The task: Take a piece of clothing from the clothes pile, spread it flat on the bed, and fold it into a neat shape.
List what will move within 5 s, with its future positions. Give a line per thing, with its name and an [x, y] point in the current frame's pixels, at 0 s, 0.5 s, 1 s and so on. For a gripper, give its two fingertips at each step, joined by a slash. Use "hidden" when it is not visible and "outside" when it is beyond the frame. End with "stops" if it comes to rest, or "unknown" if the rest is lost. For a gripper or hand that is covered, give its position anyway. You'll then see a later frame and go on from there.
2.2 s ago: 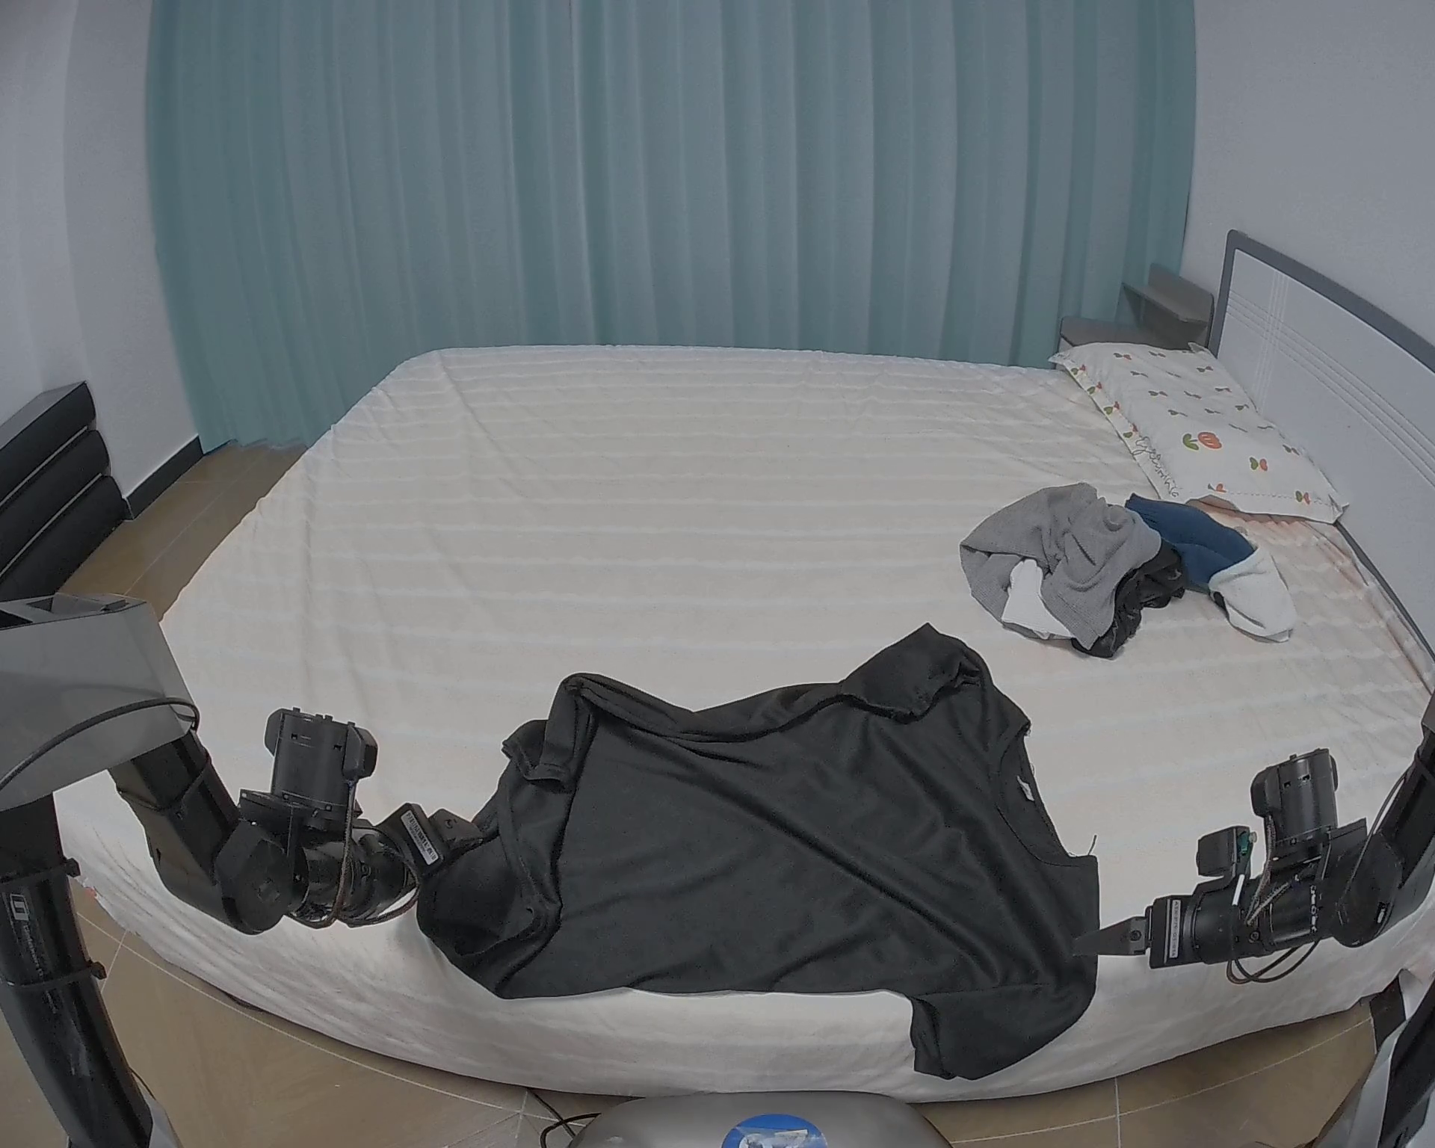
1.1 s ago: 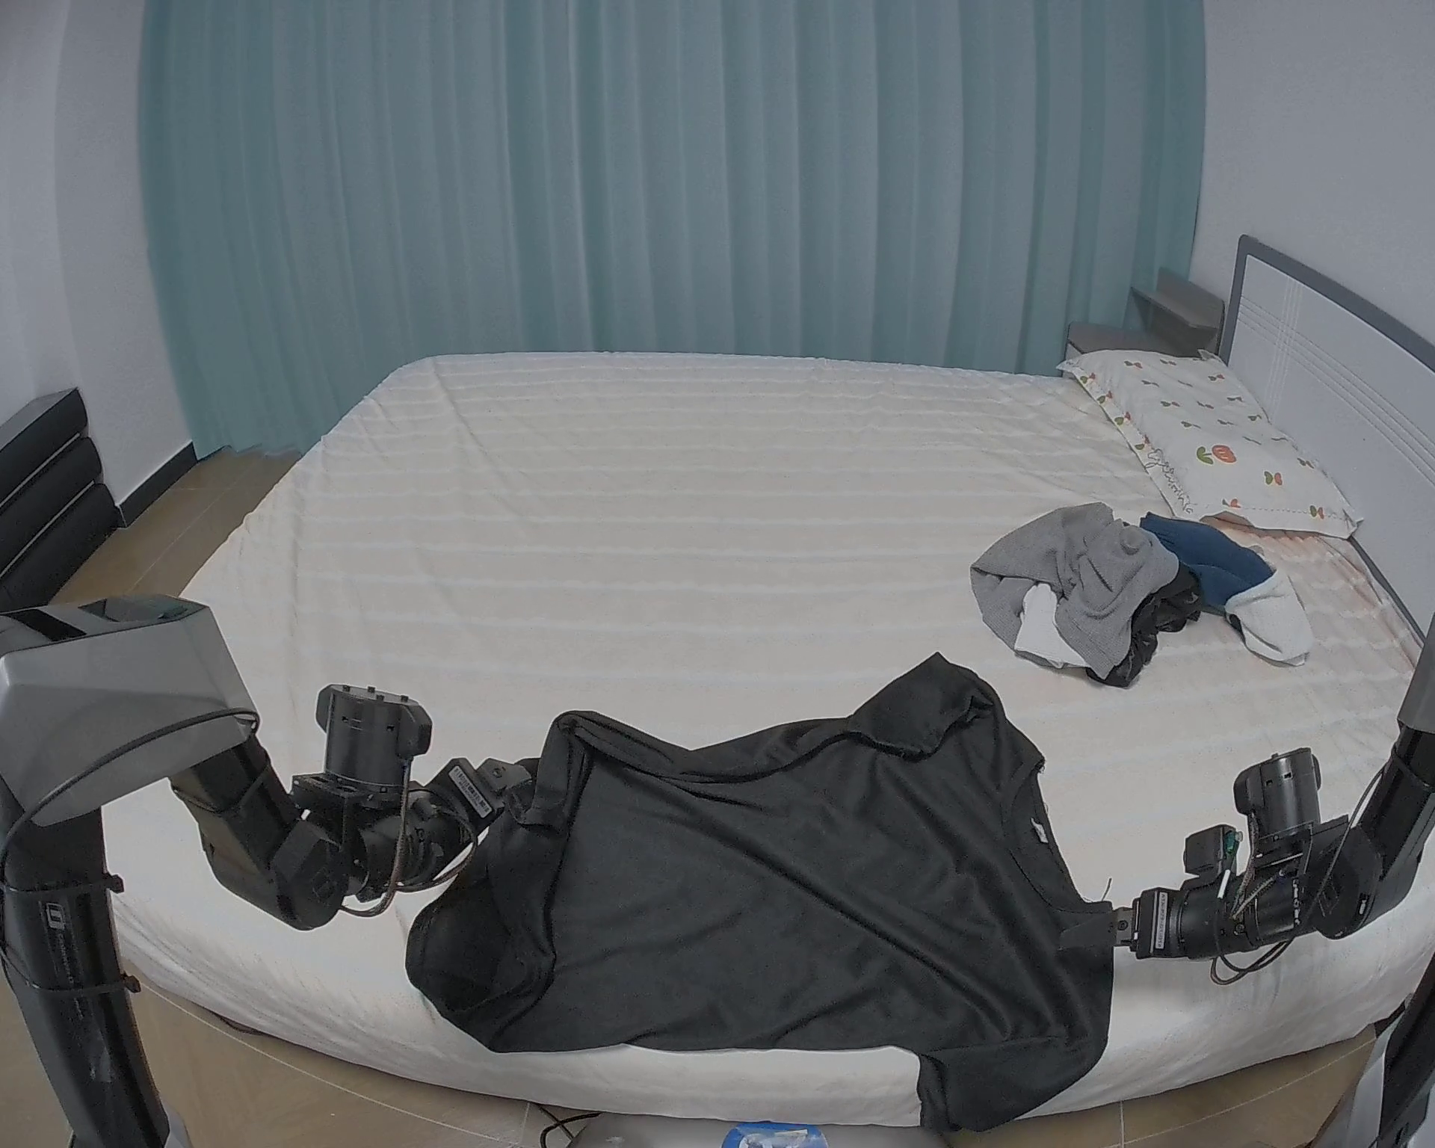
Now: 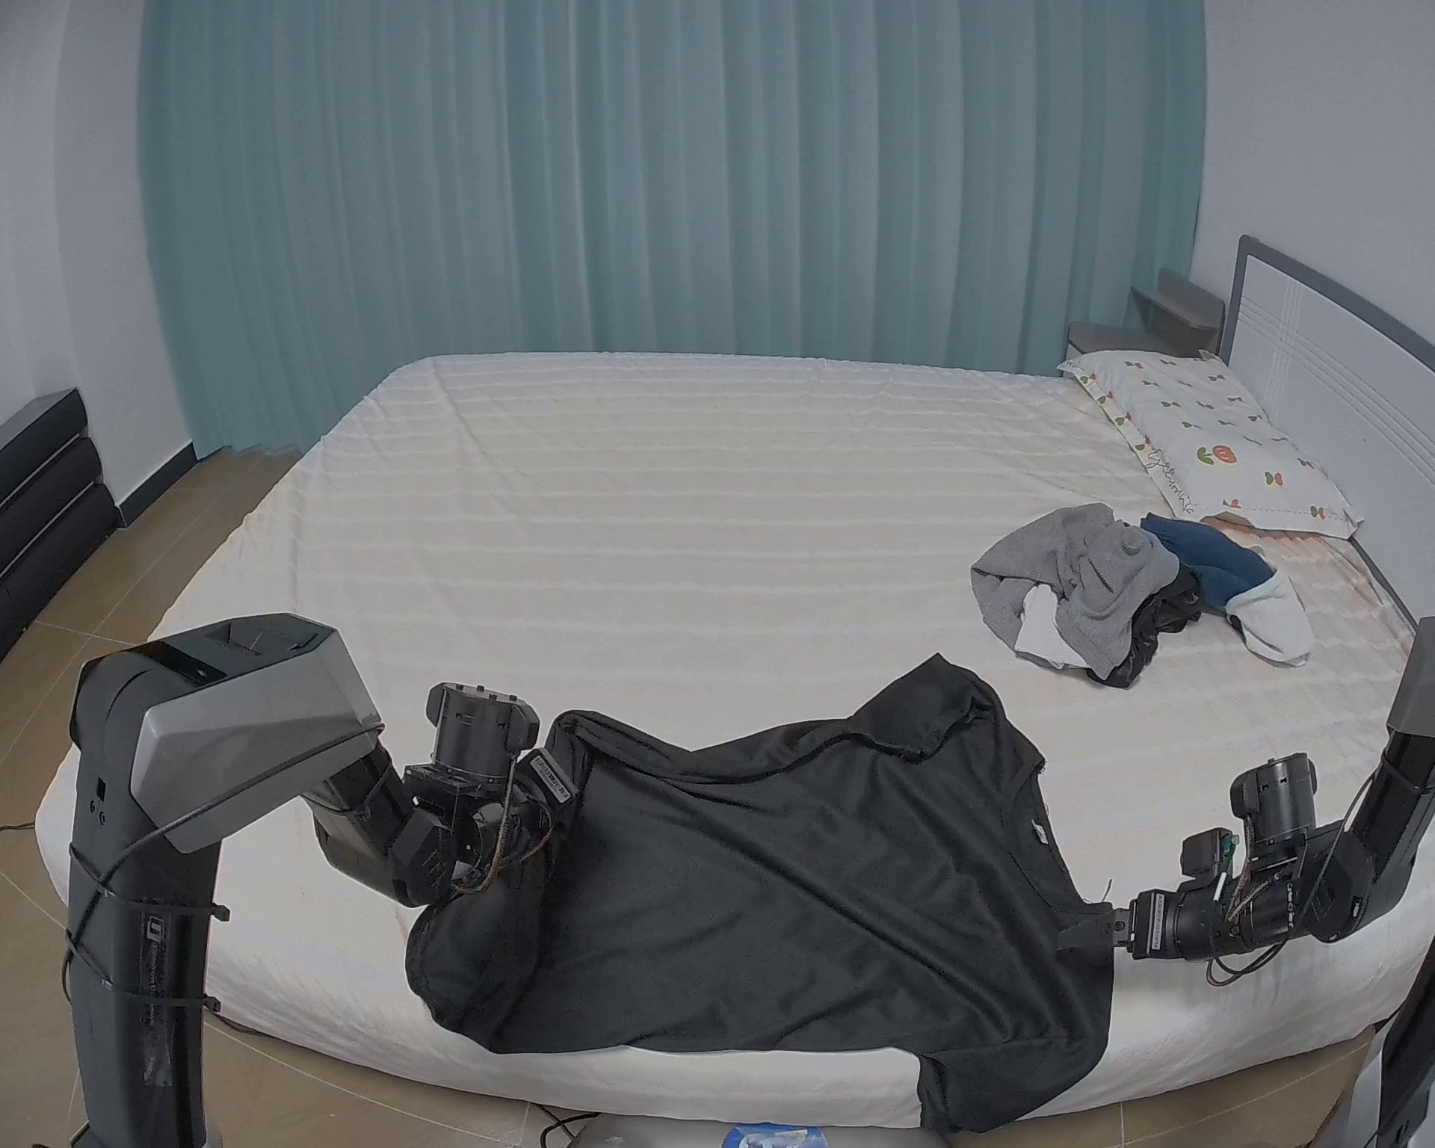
black t-shirt: [787, 895] [784, 883] [777, 871] [774, 868] [774, 868] [774, 868] [774, 868] [774, 868] [768, 864] [757, 853] [756, 849]
robot's left gripper: [533, 803]/[559, 782] [502, 726]/[505, 723] [450, 711]/[455, 707] [419, 705]/[478, 643] [425, 699]/[482, 641] [420, 621]/[422, 618] [425, 671]/[437, 657] [429, 704]/[481, 644] [446, 665]/[449, 662] [420, 615]/[423, 611] [422, 603]/[424, 599]
robot's right gripper: [1064, 930]/[1131, 937] [1064, 929]/[1132, 936] [1063, 920]/[1130, 932] [1060, 906]/[1125, 924] [1058, 904]/[1123, 923] [1057, 887]/[1120, 912] [1056, 870]/[1118, 901] [1050, 874]/[1110, 905] [1041, 876]/[1102, 909] [1042, 822]/[1097, 867] [1027, 740]/[1073, 806]

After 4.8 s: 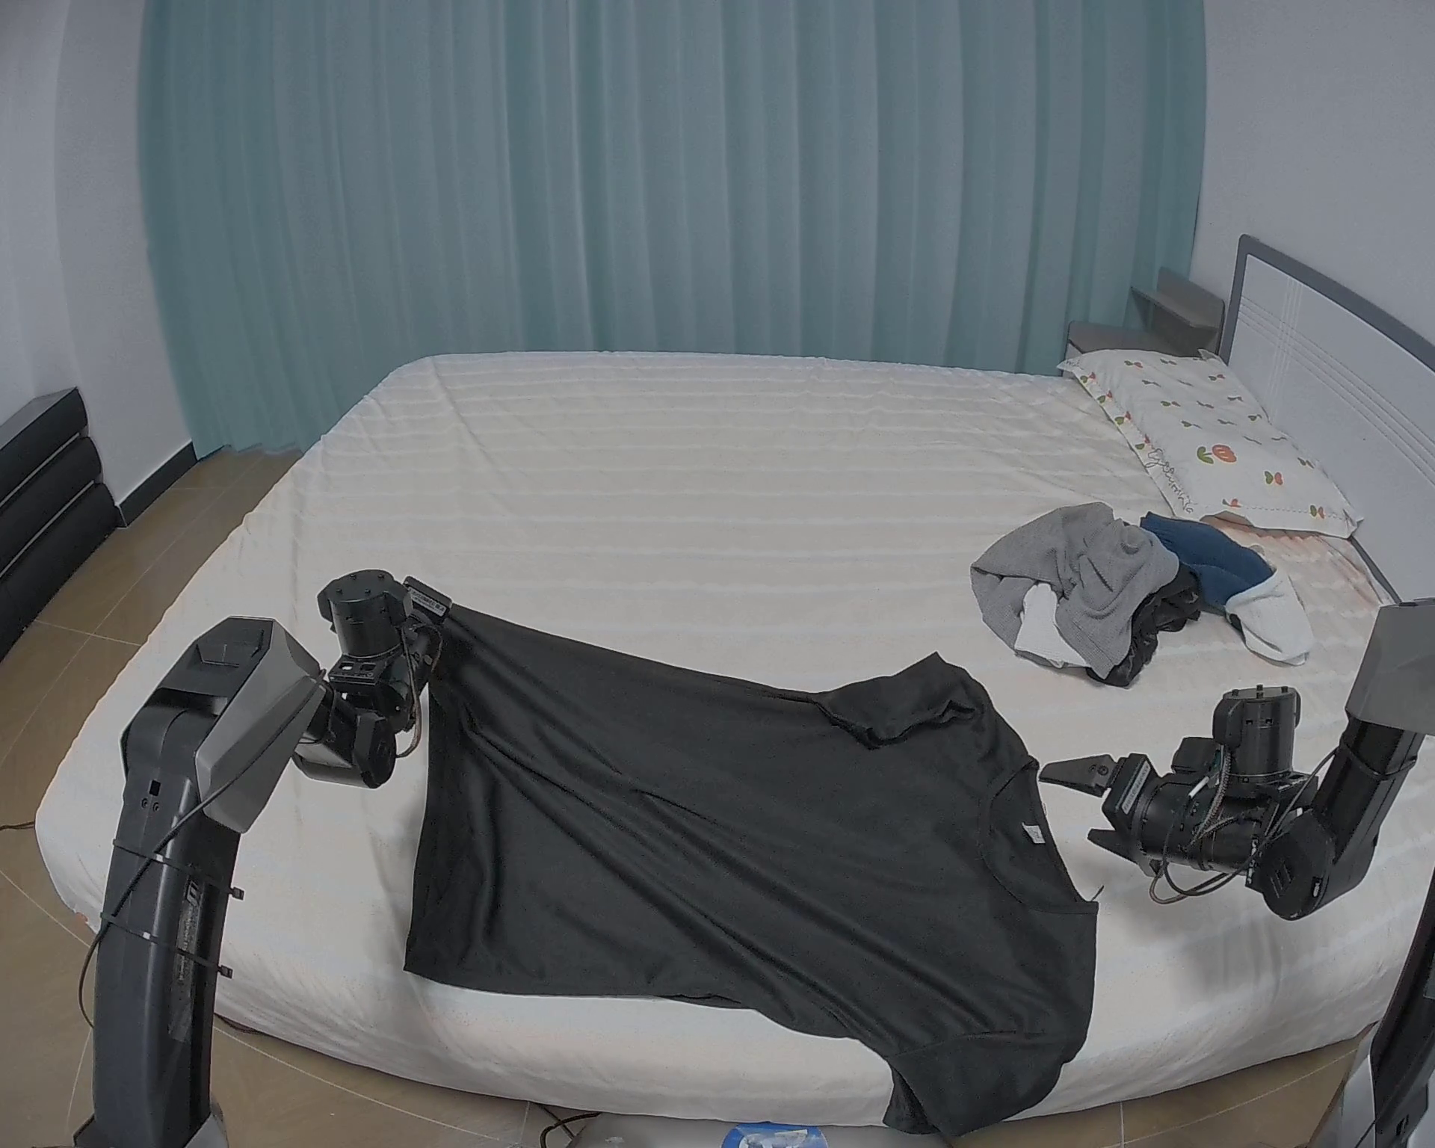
robot's left gripper: [419, 597]/[421, 593] [415, 627]/[436, 589] [401, 678]/[429, 603] [393, 717]/[420, 636] [389, 733]/[413, 650] [390, 741]/[414, 658] stops
robot's right gripper: [1047, 763]/[1093, 824] [970, 697]/[1022, 762] [888, 663]/[949, 725] [877, 660]/[934, 717] [918, 616]/[922, 619] [905, 612]/[951, 642] [939, 630]/[1001, 673] [996, 711]/[1054, 747] [985, 736]/[1042, 766] [1045, 742]/[1048, 744] [1094, 711]/[1097, 713]

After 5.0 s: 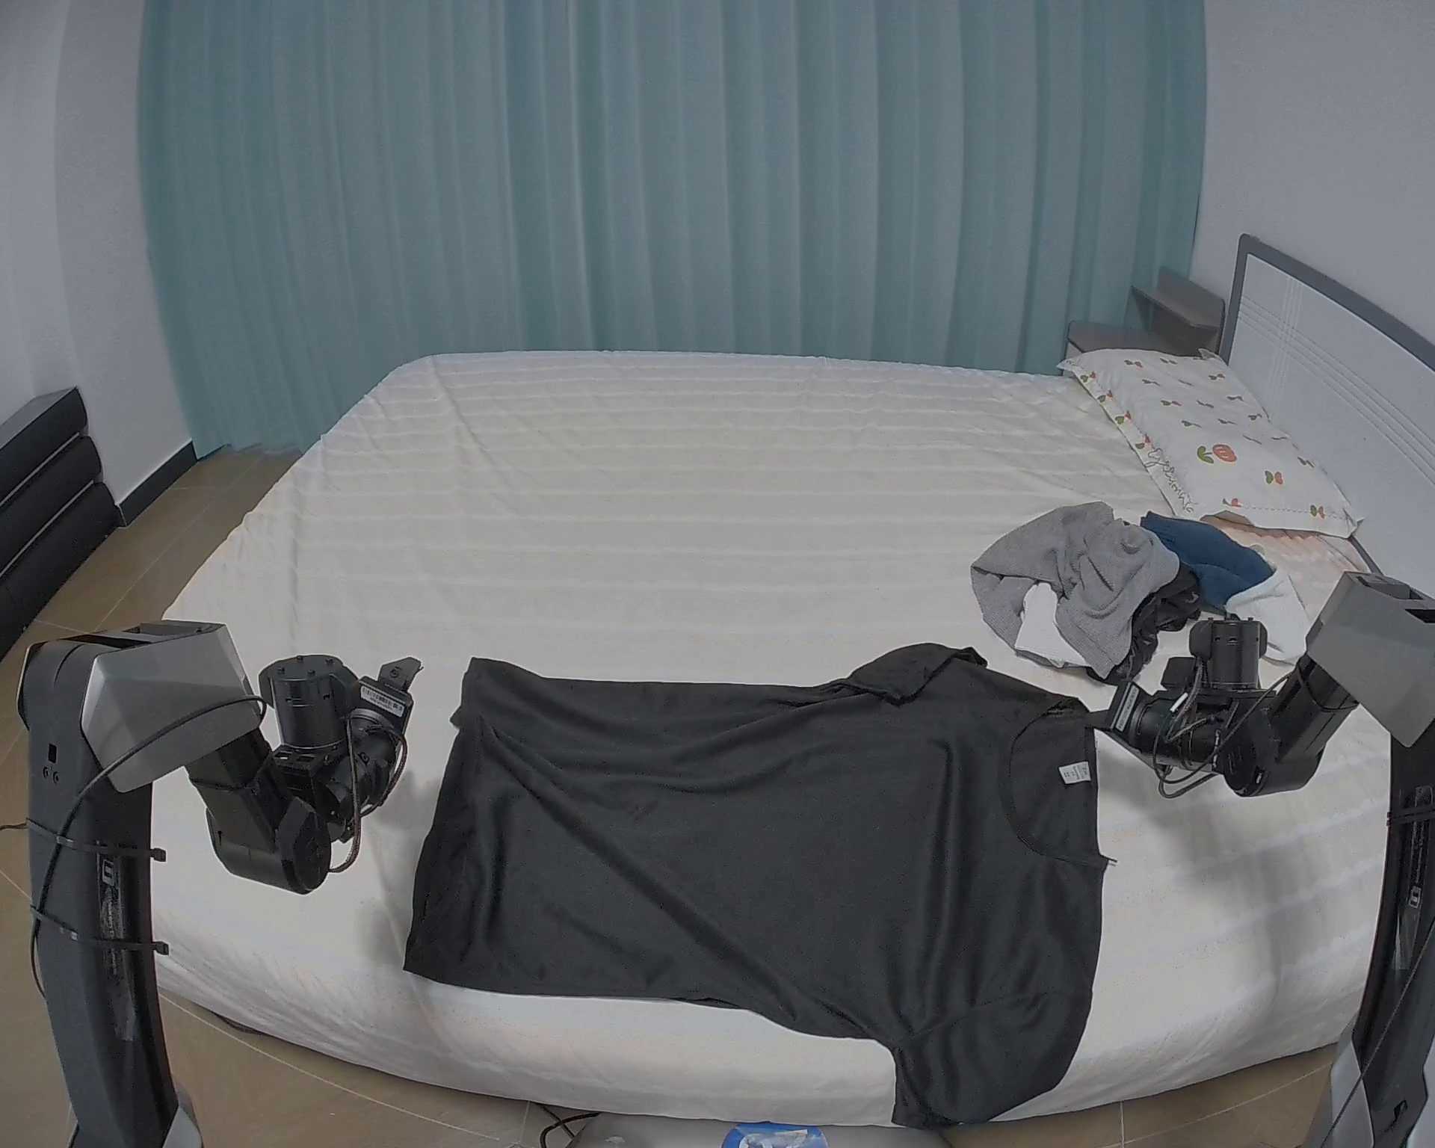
black t-shirt: [778, 845] [795, 843] [794, 845] [794, 841] [792, 778] [792, 768] [792, 760] [792, 760] [786, 764] [778, 765] [769, 765]
robot's left gripper: [390, 747]/[414, 665] [390, 751]/[414, 669] [395, 758]/[427, 681] [421, 788]/[465, 718] [426, 859]/[477, 790] [435, 856]/[489, 790] [442, 859]/[504, 801] [450, 853]/[499, 813] [441, 854]/[445, 851] [393, 843]/[396, 839] [393, 842]/[397, 839]
robot's right gripper: [1094, 711]/[1097, 713] [1116, 696]/[1118, 698] [1093, 699]/[1142, 738] [1110, 785]/[1159, 837] [1109, 817]/[1151, 871] [1095, 835]/[1139, 885] [1089, 832]/[1135, 880] [1073, 830]/[1125, 874] [1034, 827]/[1094, 869] [1021, 811]/[1081, 852] [1040, 773]/[1043, 776]

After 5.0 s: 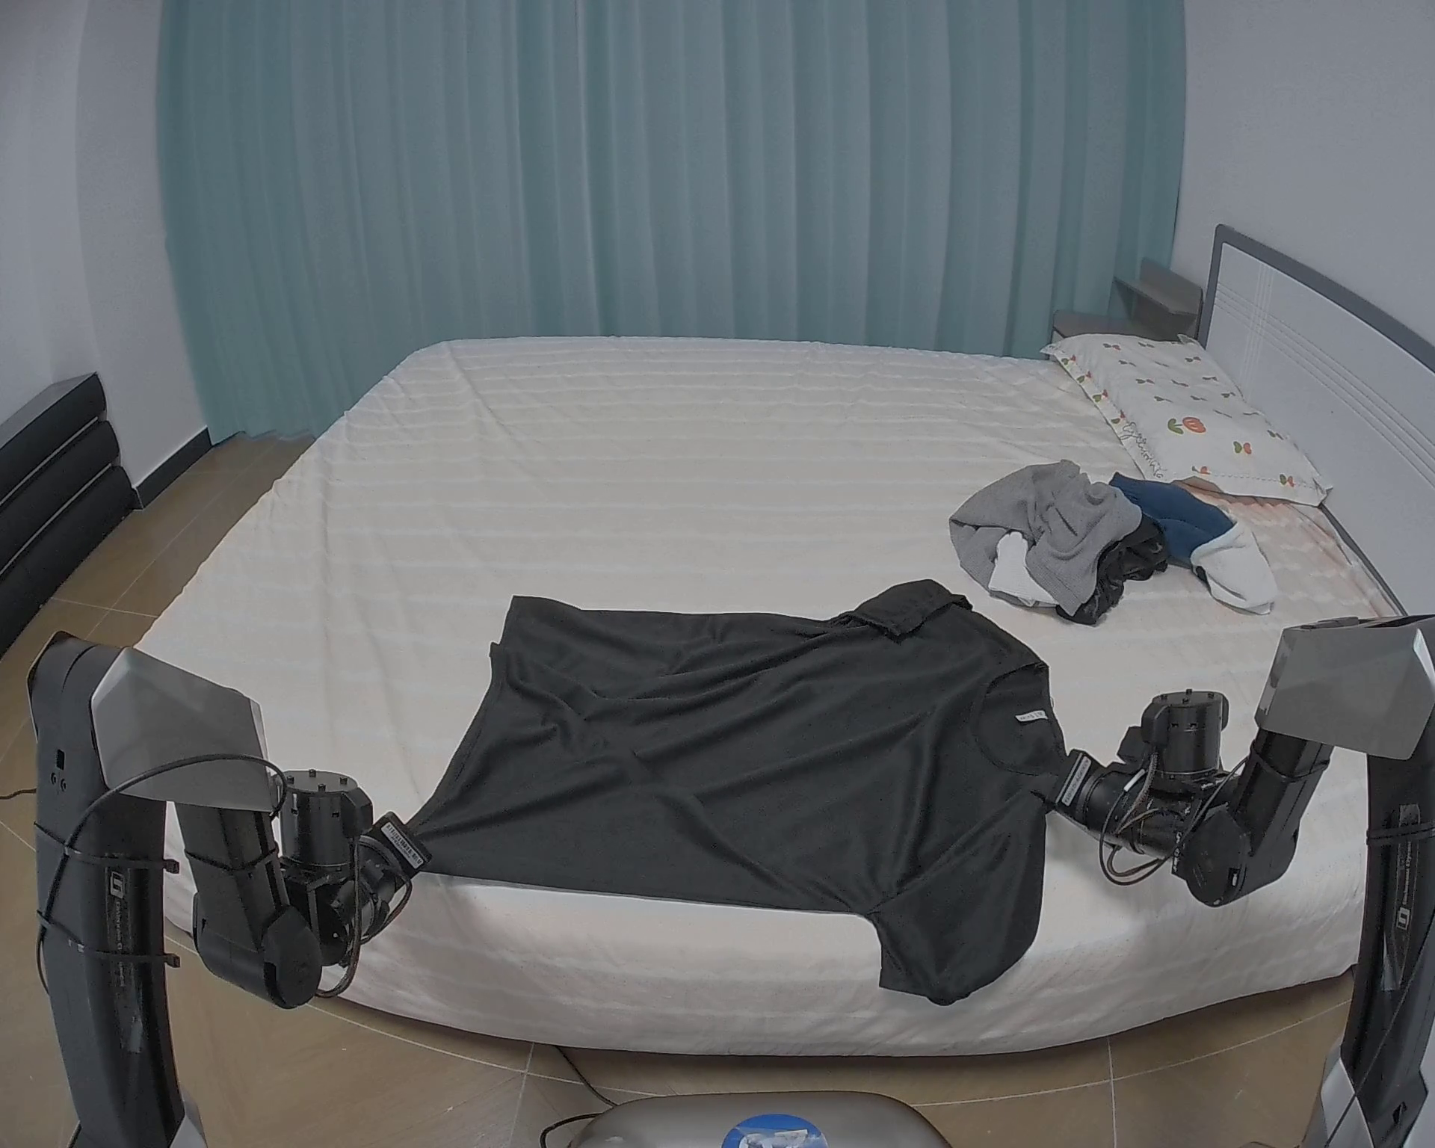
robot's left gripper: [393, 842]/[397, 839] [393, 840]/[397, 837] [378, 832]/[381, 829] [378, 832]/[381, 829] [380, 831]/[383, 828] [380, 831]/[383, 828] [389, 843]/[393, 839] [404, 894]/[408, 892] [388, 911]/[439, 886] [367, 881]/[442, 837] [362, 869]/[433, 821]
robot's right gripper: [1040, 773]/[1043, 776] [1025, 736]/[1028, 738] [1004, 732]/[1056, 773] [964, 800]/[1017, 835] [941, 821]/[998, 854] [1002, 853]/[1005, 854] [1065, 849]/[1069, 850] [1109, 899]/[1113, 900] [1089, 910]/[1118, 916] [1068, 831]/[1124, 864] [1077, 862]/[1080, 864]

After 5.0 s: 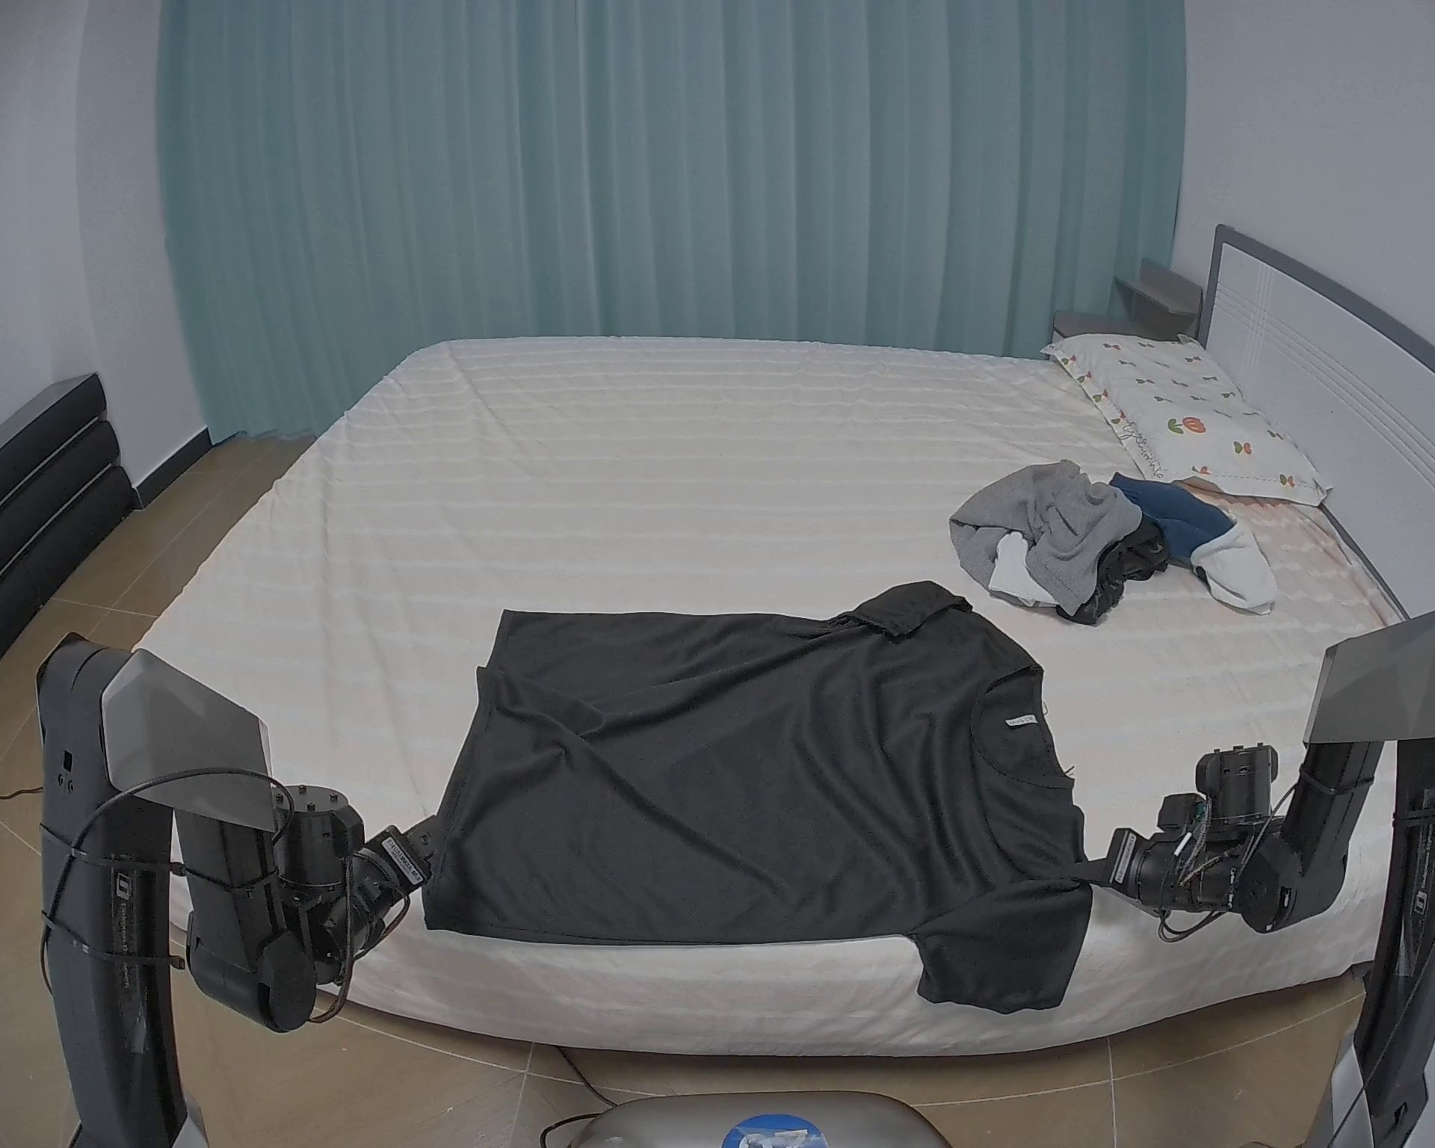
black t-shirt: [780, 787] [780, 787] [780, 787] [786, 787] [798, 794] [800, 830] [806, 866] [820, 871] [828, 874] stops
robot's left gripper: [362, 869]/[433, 821] [368, 869]/[438, 822] [370, 859]/[436, 805] [371, 850]/[435, 794] [374, 843]/[434, 784] [377, 835]/[438, 776] [378, 836]/[438, 777] [379, 832]/[439, 771] [414, 816]/[478, 757] [447, 738]/[513, 679] [488, 695]/[552, 638]
robot's right gripper: [1077, 862]/[1080, 864] [1075, 868]/[1101, 882] [1073, 807]/[1120, 854] [1073, 794]/[1118, 843] [1074, 782]/[1118, 832] stops

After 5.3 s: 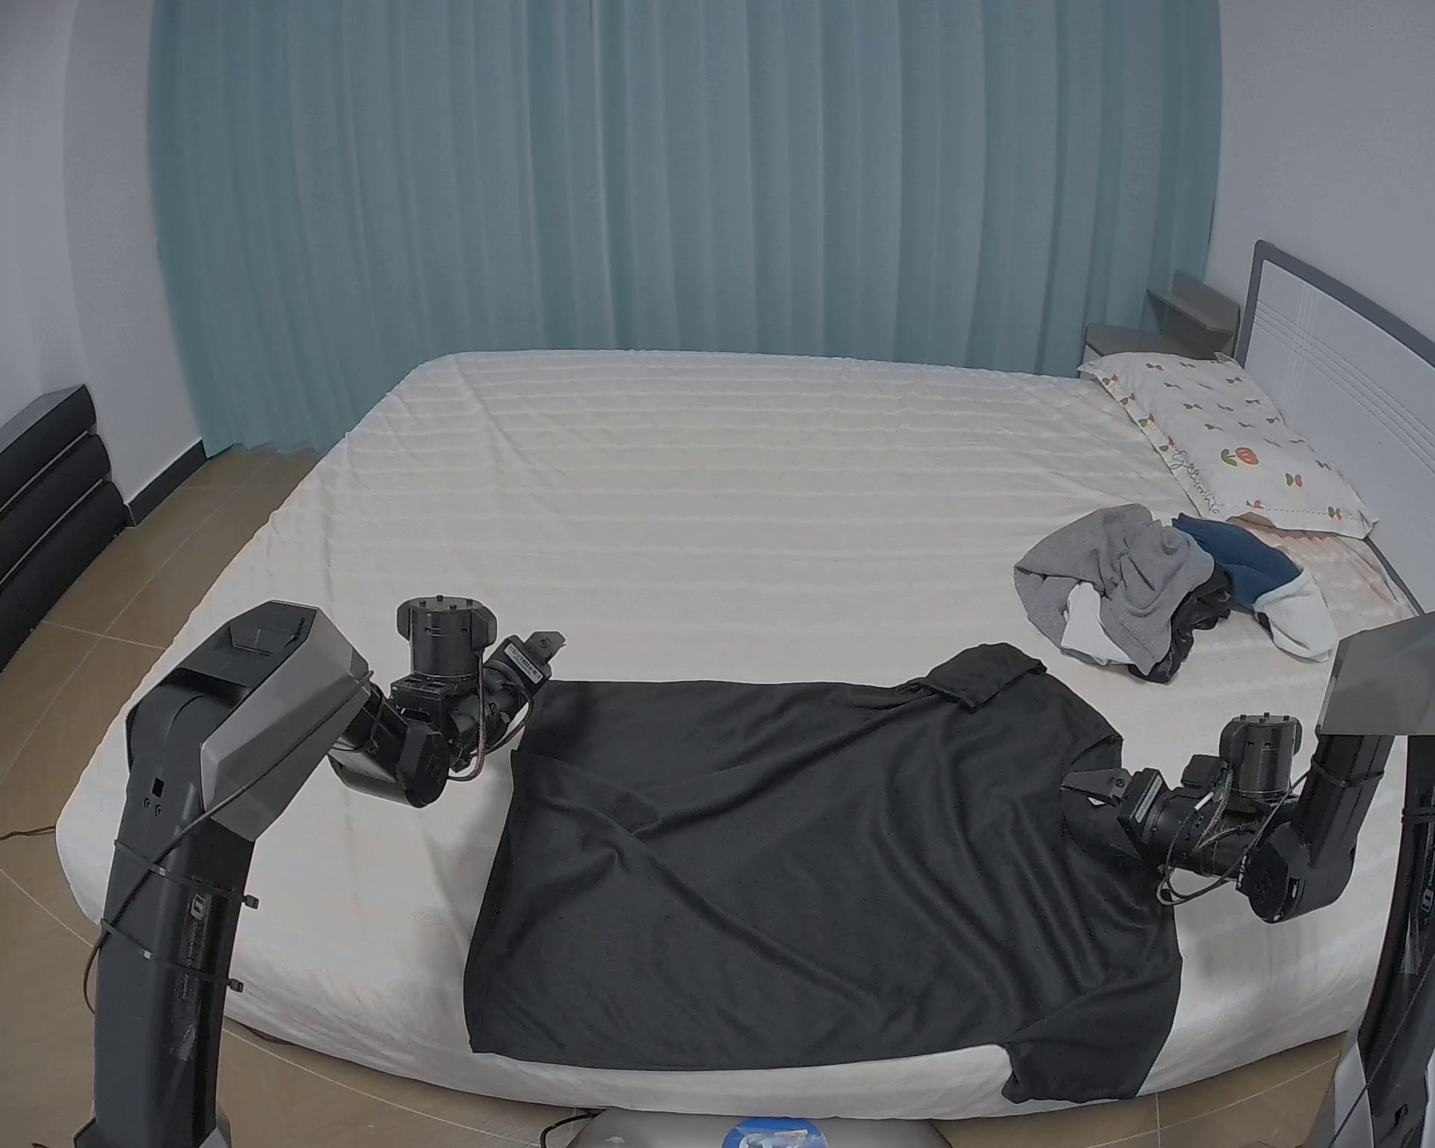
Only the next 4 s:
robot's left gripper: [501, 701]/[557, 640] [517, 695]/[571, 635] [522, 706]/[577, 650] [530, 650]/[532, 646] [512, 603]/[515, 600] [509, 616]/[512, 613] [483, 657]/[533, 605] [464, 711]/[515, 646] [445, 772]/[491, 695]
robot's right gripper: [1073, 773]/[1110, 828] [1073, 773]/[1110, 830] [1073, 768]/[1110, 825] [1073, 766]/[1110, 824] [1074, 765]/[1110, 823] [1075, 761]/[1110, 821] [1082, 743]/[1114, 805] [1094, 721]/[1126, 783] [1077, 646]/[1113, 709]

